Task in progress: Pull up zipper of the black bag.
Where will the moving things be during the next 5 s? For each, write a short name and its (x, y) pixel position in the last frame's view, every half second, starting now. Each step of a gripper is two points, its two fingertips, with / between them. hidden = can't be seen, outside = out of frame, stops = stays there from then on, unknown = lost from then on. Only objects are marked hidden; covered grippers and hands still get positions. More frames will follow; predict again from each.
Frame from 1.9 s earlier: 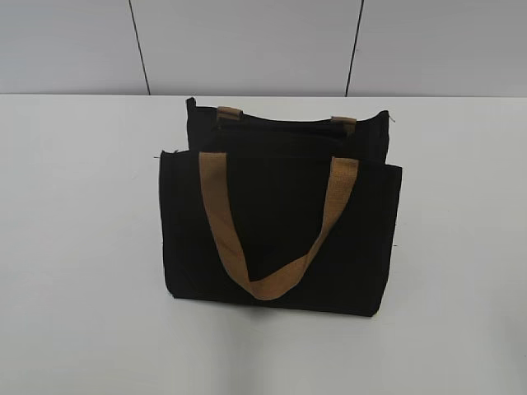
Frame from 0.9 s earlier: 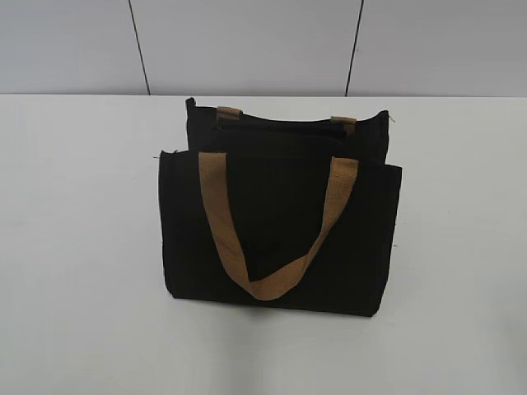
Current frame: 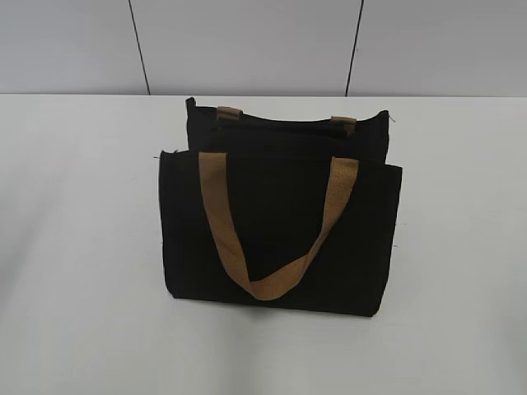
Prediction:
robot's left gripper: outside (77, 161)/(96, 173) (157, 206)/(163, 223) (188, 211)/(192, 228) (209, 207)/(213, 216) (197, 192)/(198, 193) (140, 134)/(141, 135) (116, 97)/(118, 98) (127, 63)/(128, 64) (131, 62)/(132, 63) (131, 61)/(133, 62)
robot's right gripper: outside outside outside outside outside outside outside outside outside outside (339, 129)/(392, 110)

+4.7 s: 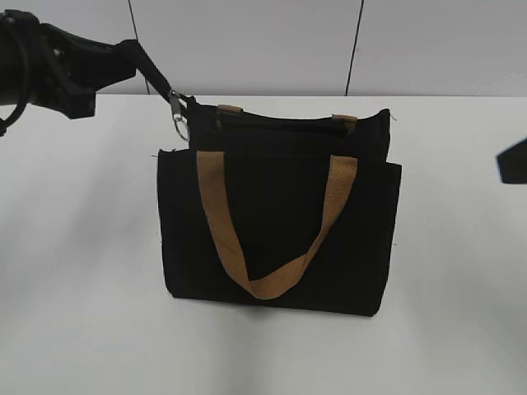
robot's left gripper: (131, 61)/(132, 62) (132, 61)/(133, 62) (137, 60)/(138, 60) (139, 62)/(140, 63) (141, 59)/(143, 59) (147, 54)/(148, 54) (148, 52)/(149, 53) (135, 89)/(136, 89) (121, 130)/(122, 130) (114, 130)/(116, 131) (113, 130)/(115, 131)
robot's right gripper: (512, 181)/outside (224, 107)/(269, 91) (177, 123)/(203, 117) (171, 127)/(197, 123) (168, 138)/(191, 135) (163, 132)/(186, 131) (174, 138)/(174, 138) (184, 124)/(184, 124) (215, 119)/(215, 119) (278, 142)/(278, 142) (362, 138)/(362, 138)

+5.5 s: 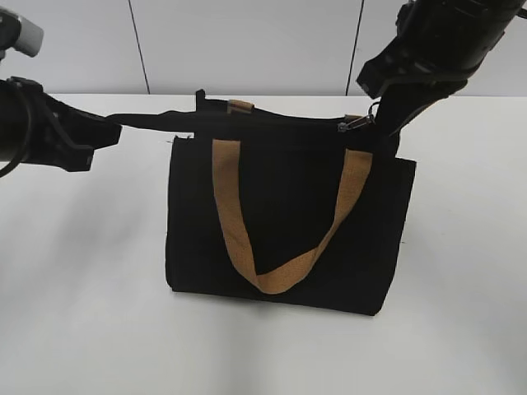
robot's left gripper: (113, 130)/(115, 131) (109, 130)/(111, 131) (93, 123)/(117, 136) (93, 116)/(132, 136) (59, 168)/(112, 189) outside outside stops
robot's right gripper: (390, 130)/(390, 130) (400, 127)/(400, 127) (389, 134)/(417, 118) (398, 102)/(443, 73) (419, 146)/(464, 105) outside outside stops

